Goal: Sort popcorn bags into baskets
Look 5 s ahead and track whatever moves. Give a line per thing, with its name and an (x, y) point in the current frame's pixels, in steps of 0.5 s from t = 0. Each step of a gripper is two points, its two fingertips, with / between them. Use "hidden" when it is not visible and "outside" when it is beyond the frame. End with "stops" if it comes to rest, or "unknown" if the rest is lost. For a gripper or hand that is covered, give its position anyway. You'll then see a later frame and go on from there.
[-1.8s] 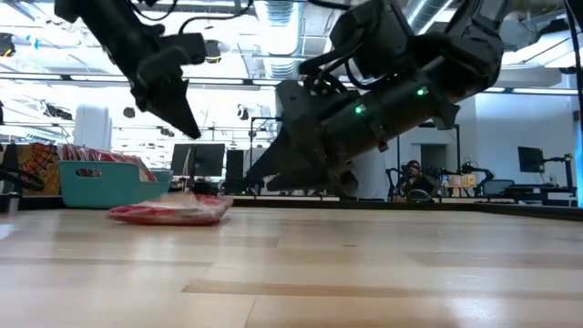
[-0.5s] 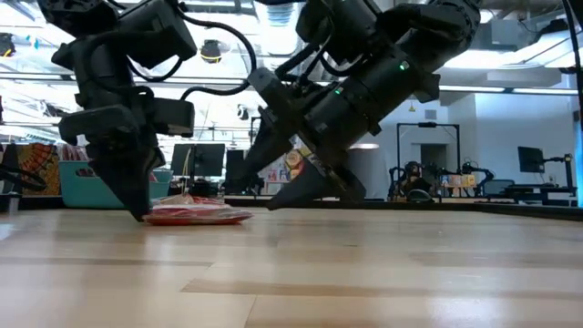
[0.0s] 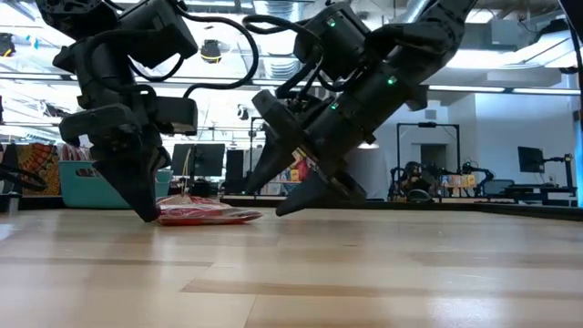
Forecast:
red popcorn bag: (205, 211) (204, 210) (218, 193) (231, 176) (233, 161) (217, 148) (208, 134) (177, 138) (134, 153) (134, 162) (131, 168)
robot's left gripper: (153, 222)/(153, 222) (154, 222)/(154, 222) (153, 222)/(153, 222) (155, 157)/(154, 156) (181, 102)/(172, 87) (207, 121)/(200, 112) (211, 115)/(211, 115) (143, 95)/(144, 95) (116, 121)/(117, 121) (124, 133)/(125, 133) (122, 136)/(127, 136)
robot's right gripper: (248, 191)/(279, 214) (212, 211)/(240, 236) (217, 217)/(219, 218) (265, 144)/(265, 144) (272, 138)/(272, 138) (259, 122)/(259, 122) (262, 113)/(267, 110) (296, 112)/(310, 109) (296, 117)/(307, 114) (291, 120)/(302, 117) (291, 120)/(302, 118)

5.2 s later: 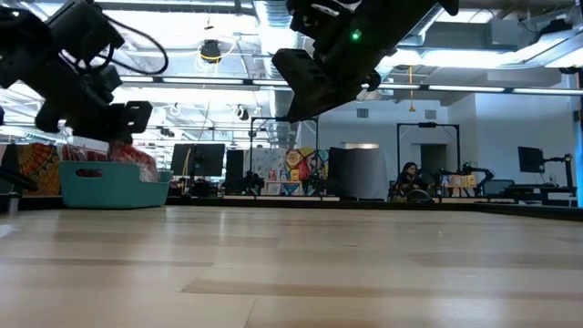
red popcorn bag: hidden hidden hidden hidden hidden (119, 149) (185, 57) (181, 20) (200, 33) (231, 68) (262, 104)
robot's left gripper: (126, 136)/(135, 137) (163, 99)/(171, 97) (35, 121)/outside outside outside (138, 102)/(138, 102) (180, 21)/(180, 21) outside outside outside (293, 50)/(280, 10)
robot's right gripper: (291, 120)/(302, 118) (296, 124)/(308, 123) (233, 136)/(247, 145) (234, 136)/(248, 145) (235, 137)/(249, 146) (279, 123)/(295, 128) (238, 41)/(272, 64) outside/(224, 19) (225, 41)/(227, 43) (287, 105)/(287, 107) (293, 106)/(293, 109)

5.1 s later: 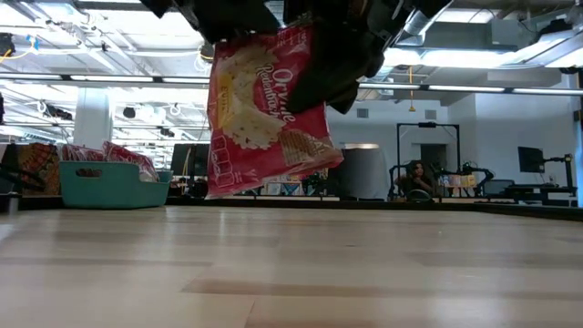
red popcorn bag: (268, 111) (272, 103) (245, 76) (189, 107) (154, 142) (149, 154) (149, 161) (148, 159) (147, 156) (146, 156) (140, 156)
robot's left gripper: (296, 60)/(284, 26) (287, 60)/(287, 59) (254, 10)/(254, 9) (175, 87)/(176, 87) (153, 99)/(154, 99) (149, 114)/(150, 114) (155, 139)/(163, 141) (150, 114)/(162, 122) (160, 123)/(169, 127) (166, 147)/(174, 149) (160, 151)/(161, 151)
robot's right gripper: (294, 107)/(294, 110) (295, 108)/(296, 119) (307, 93)/(315, 107) (294, 106)/(307, 115) (288, 122)/(299, 127) (288, 124)/(298, 129) (287, 122)/(297, 128) (289, 126)/(299, 131) (288, 127)/(298, 133) (289, 128)/(297, 133) (291, 132)/(299, 136)

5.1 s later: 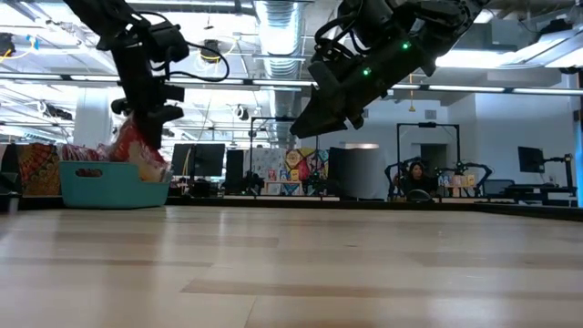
red popcorn bag: (138, 156) (143, 155) (143, 155) (144, 154) (148, 153) (148, 160) (146, 171) (135, 164) (143, 171) stops
robot's left gripper: (157, 149)/(157, 149) (165, 131)/(165, 131) (163, 134)/(171, 135) (148, 156)/(153, 157) (161, 142)/(162, 142) (157, 161)/(158, 161) (132, 171)/(135, 172) (126, 156)/(128, 157) (138, 169)/(142, 171) (127, 135)/(149, 142) (166, 85)/(178, 80)
robot's right gripper: (292, 132)/(299, 136) (295, 137)/(301, 140) (295, 138)/(302, 142) (303, 149)/(310, 152) (305, 150)/(311, 153) (313, 163)/(319, 165) (319, 171)/(324, 173) (317, 169)/(323, 171) (311, 162)/(317, 167) (308, 159)/(316, 164) (288, 123)/(291, 128)

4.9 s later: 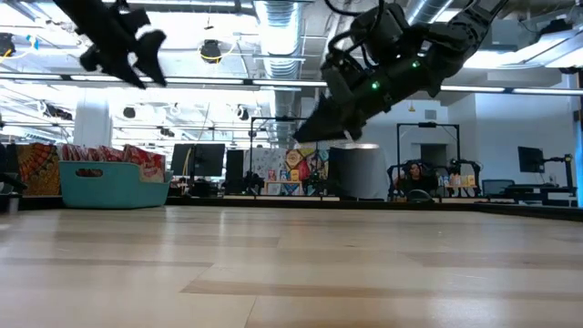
robot's left gripper: (149, 88)/(165, 86) (204, 62)/(205, 59) (169, 36)/(169, 36) (170, 78)/(170, 78) (167, 79)/(167, 79) (160, 80)/(160, 80) (161, 84)/(161, 84) (158, 83)/(158, 83) (155, 105)/(155, 105) (161, 86)/(161, 86) (161, 101)/(161, 101)
robot's right gripper: (294, 136)/(299, 141) (302, 73)/(301, 76) (392, 18)/(391, 20) (450, 31)/(449, 33) (458, 51)/(457, 52) (461, 47)/(460, 48) (465, 57)/(461, 62) (456, 76)/(453, 80) (456, 91)/(453, 95) stops

